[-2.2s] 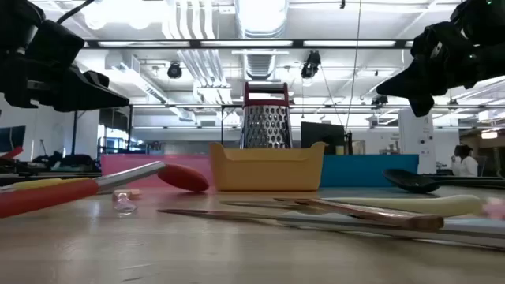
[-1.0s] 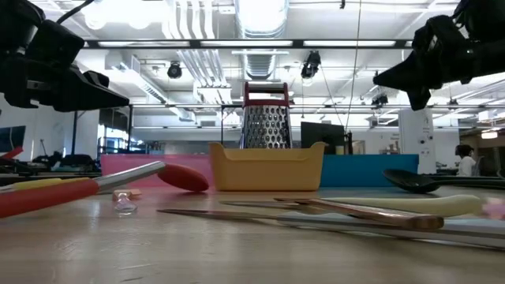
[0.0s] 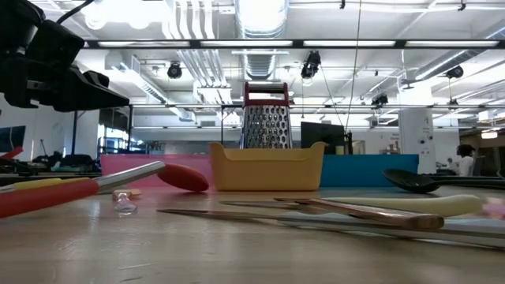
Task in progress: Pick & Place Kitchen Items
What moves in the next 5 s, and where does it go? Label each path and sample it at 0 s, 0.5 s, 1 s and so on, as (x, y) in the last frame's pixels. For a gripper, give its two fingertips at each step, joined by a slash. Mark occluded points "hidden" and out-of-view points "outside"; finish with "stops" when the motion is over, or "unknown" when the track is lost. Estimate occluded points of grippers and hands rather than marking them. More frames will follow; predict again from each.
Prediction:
dark table knife: hidden hidden hidden hidden hidden hidden hidden (467, 177) (443, 166) (404, 149) (365, 131)
robot's right gripper: outside (401, 59)/(401, 59) (448, 68)/(447, 69) (496, 126)/(490, 126) (501, 155)/(490, 152) (488, 162)/(480, 159) outside/(502, 187) (499, 196)/(495, 193) (461, 158)/(460, 158) (368, 114)/(368, 114) (343, 113)/(343, 113)

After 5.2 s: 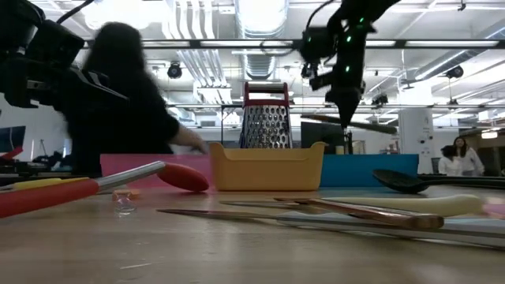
robot's right gripper: (343, 129)/(344, 129) (347, 160)/(347, 160) (345, 164)/(345, 164) (344, 151)/(344, 151) (354, 168)/(354, 168) (352, 172)/(355, 170) (350, 137)/(355, 135) (348, 70)/(350, 72) (377, 43)/(376, 44) (399, 43)/(398, 43) (395, 41)/(395, 42)

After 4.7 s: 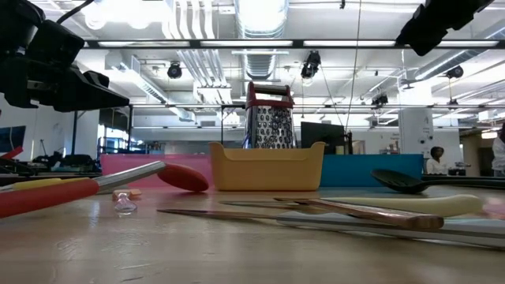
red serving spoon: (98, 185) (98, 185) (98, 185) (98, 185) (98, 185) (98, 185) (98, 185) (98, 185) (98, 185) (97, 182) (95, 173)
robot's left gripper: (124, 108)/(122, 108) (123, 108)/(121, 108) (125, 107)/(123, 107) (132, 61)/(131, 59) (110, 40)/(100, 30) (127, 41)/(111, 37) (141, 69)/(131, 55) (141, 125)/(145, 118) (133, 149)/(145, 143) (138, 175)/(151, 172) (150, 171)/(156, 170)

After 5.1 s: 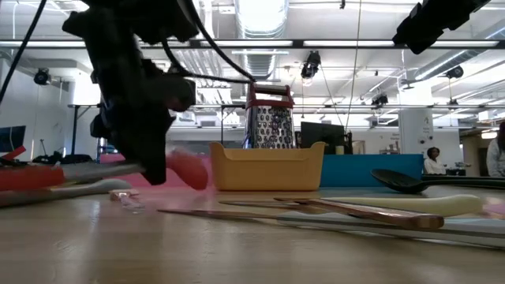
red serving spoon: (95, 171) (121, 100) (143, 46) (137, 70) (139, 99) (151, 125) (147, 132) (140, 123) (141, 134) (141, 145) (141, 153)
robot's left gripper: (153, 165)/(156, 164) (184, 67)/(186, 62) (180, 31)/(180, 31) (170, 68)/(171, 69) (170, 102)/(171, 104) (176, 129)/(177, 131) (171, 139)/(171, 140) (167, 129)/(167, 130) (169, 147)/(168, 149) (172, 152)/(171, 154) (169, 160)/(168, 162)

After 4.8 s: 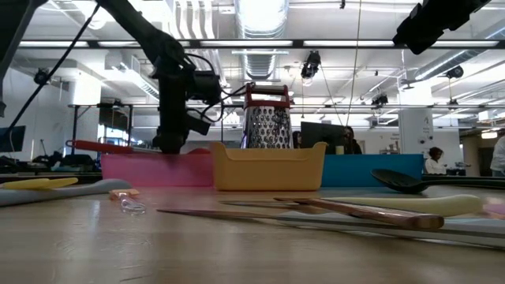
red serving spoon: (142, 151) (141, 156) (140, 157) (139, 163) stops
robot's left gripper: (170, 158)/(169, 159) (167, 164)/(167, 165) (167, 162)/(165, 166) (167, 156)/(166, 159) (173, 130)/(173, 133) (171, 85)/(173, 86) (168, 49)/(170, 46) (147, 21)/(143, 13) (113, 33)/(111, 26) (72, 74)/(65, 71) (50, 116)/(44, 113)

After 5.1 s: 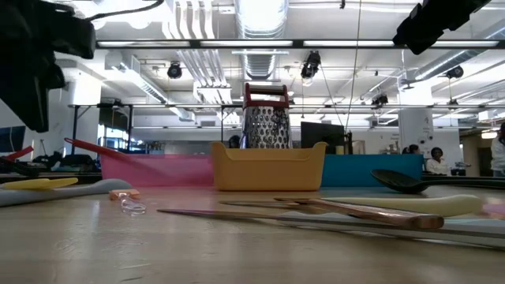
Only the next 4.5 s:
yellow-handled knife: (17, 186) (17, 186) (17, 186) (22, 186) (27, 185) (44, 153) (63, 113) (141, 62) (192, 72) (235, 97)
robot's left gripper: (47, 119)/(43, 116) (30, 142)/(17, 138) (29, 157)/(9, 153) (21, 180)/(3, 178) (16, 184)/(10, 184) (13, 180)/(9, 180) (63, 115)/(59, 113) (145, 62)/(143, 60) (209, 55)/(208, 54) (233, 94)/(233, 95)

